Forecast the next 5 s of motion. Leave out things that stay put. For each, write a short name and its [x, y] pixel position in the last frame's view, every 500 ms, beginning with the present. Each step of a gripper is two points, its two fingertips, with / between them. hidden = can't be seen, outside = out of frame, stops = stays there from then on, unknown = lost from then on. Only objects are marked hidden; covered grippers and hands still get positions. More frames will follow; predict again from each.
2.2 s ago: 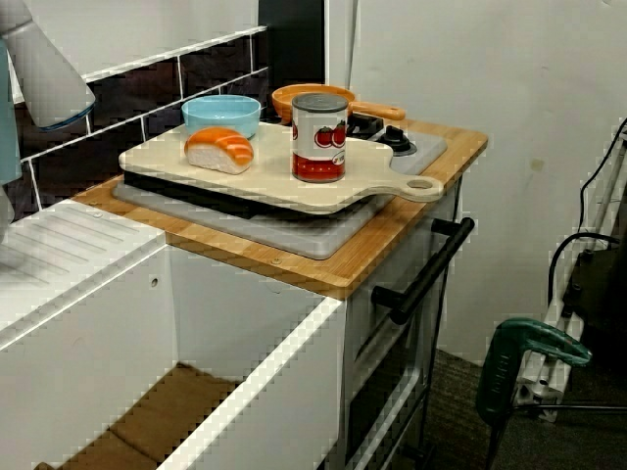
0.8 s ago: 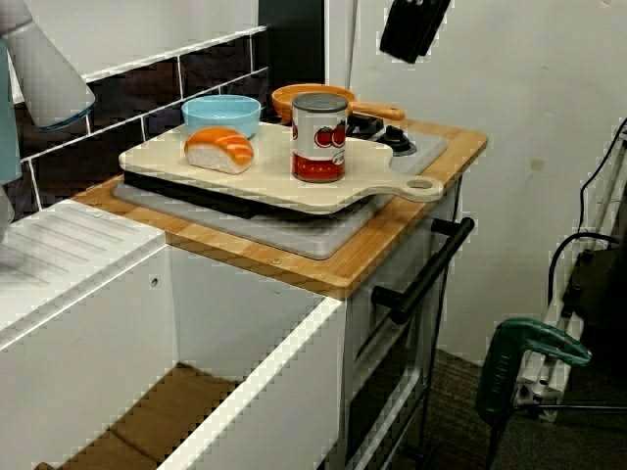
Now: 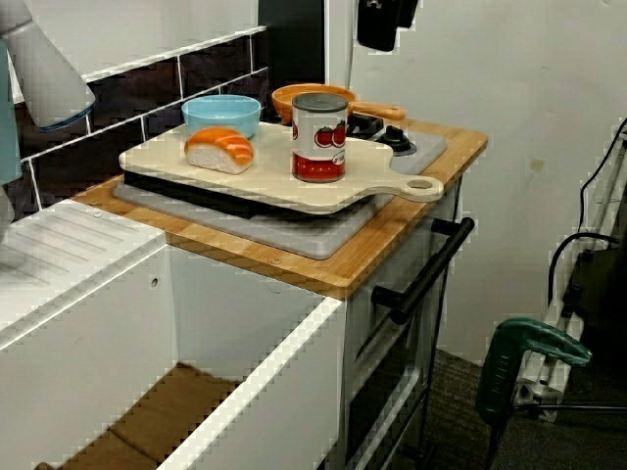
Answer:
black robot gripper: [375, 47]/[398, 25] [375, 53]/[396, 31] [375, 59]/[394, 37] [375, 65]/[392, 43] [369, 64]/[386, 42] [366, 63]/[383, 41] [366, 63]/[383, 41] [367, 71]/[384, 50] [368, 84]/[386, 65] [369, 98]/[389, 80] [364, 108]/[383, 92]

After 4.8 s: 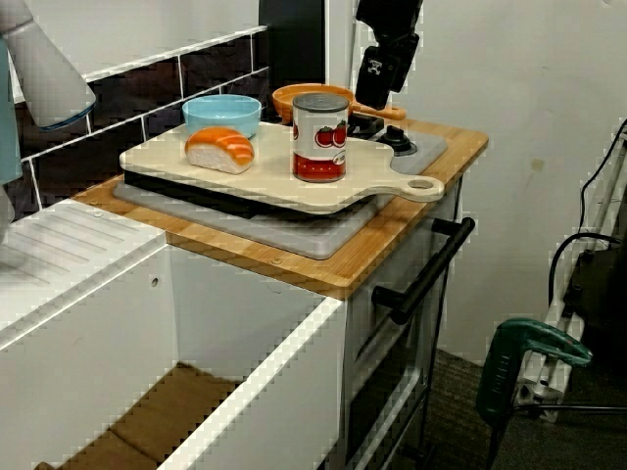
red and white tomato can: [319, 138] [314, 140] [308, 141] [302, 143] [294, 144] [270, 195] [235, 279] [170, 346] [105, 413] [79, 440] [79, 440]
black robot gripper: [369, 106]/[390, 89] [356, 112]/[374, 97] [342, 119]/[357, 104] [328, 126]/[341, 112] [310, 130]/[322, 116] [284, 136]/[297, 124] [256, 145]/[270, 135] [248, 138]/[268, 125] [241, 132]/[266, 116] [227, 133]/[255, 114] [215, 140]/[245, 117]

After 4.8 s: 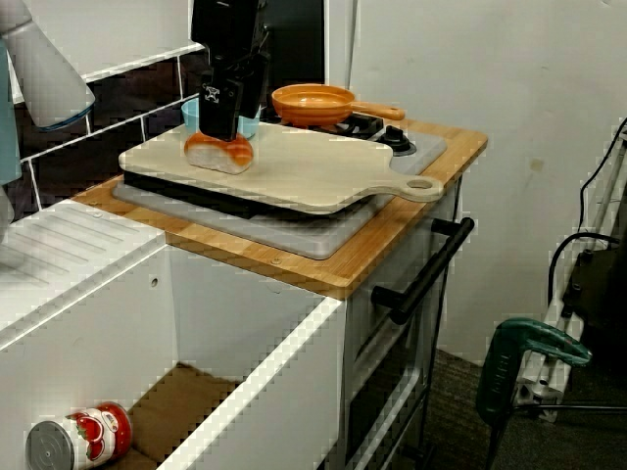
toy salmon sushi: [219, 150] [219, 150] [219, 150] [219, 150] [219, 150] [220, 150] [220, 150] [219, 150] [218, 151] [221, 139] [229, 123]
black robot gripper: [217, 137]/[245, 116] [213, 143]/[245, 120] [209, 147]/[243, 124] [203, 148]/[238, 124] [202, 150]/[238, 125] [208, 156]/[242, 131] [211, 164]/[243, 139] [209, 164]/[240, 141] [208, 164]/[236, 143] [211, 153]/[239, 132] [219, 137]/[247, 115]

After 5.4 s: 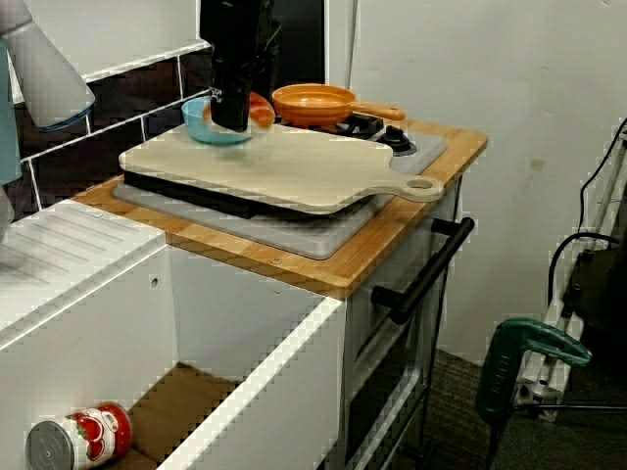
toy salmon sushi: [239, 114] [236, 102] [234, 91] [231, 80] [226, 94] [221, 110] stops
black robot gripper: [229, 128]/[256, 106] [227, 116]/[252, 95] [224, 104]/[249, 85] [222, 92]/[246, 75] [221, 93]/[249, 73] [223, 94]/[255, 74] [235, 91]/[269, 70] [247, 87]/[282, 67] [262, 85]/[298, 65] [280, 85]/[319, 67] [298, 88]/[339, 72]

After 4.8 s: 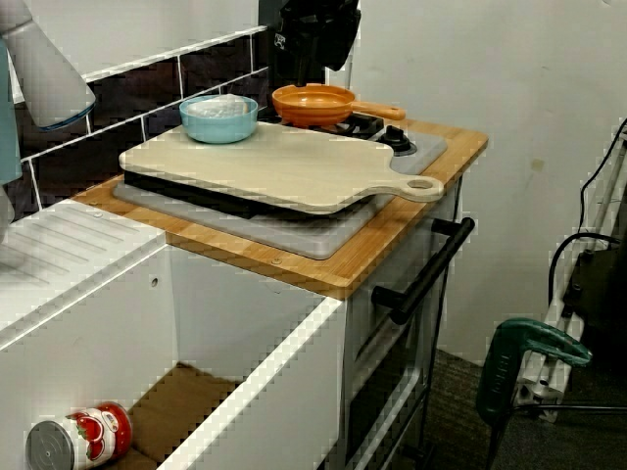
black robot gripper: [291, 84]/[332, 68] [310, 93]/[349, 80] [324, 103]/[363, 89] [314, 105]/[349, 90] [303, 108]/[335, 92] [295, 110]/[324, 94] [289, 113]/[315, 96] [294, 122]/[319, 102] [297, 126]/[319, 105] [297, 121]/[316, 103] [297, 117]/[312, 101]

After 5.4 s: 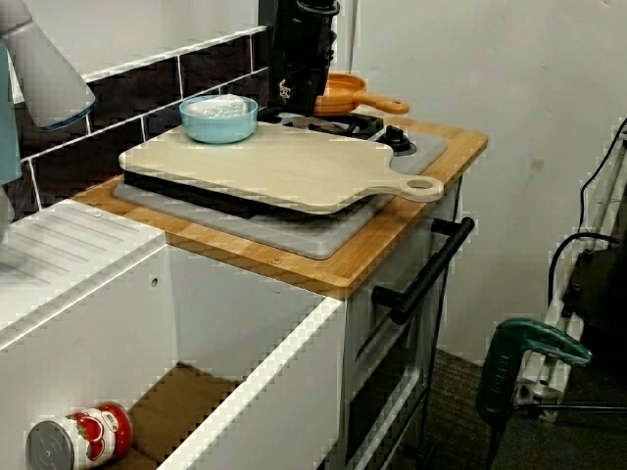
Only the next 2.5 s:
orange frying pan: [336, 95] [335, 75] [334, 54] [332, 34] [329, 31] [321, 48]
black robot gripper: [297, 114]/[310, 99] [295, 93]/[308, 78] [294, 72]/[307, 56] [291, 53]/[306, 36] [289, 52]/[304, 34] [282, 71]/[298, 51]

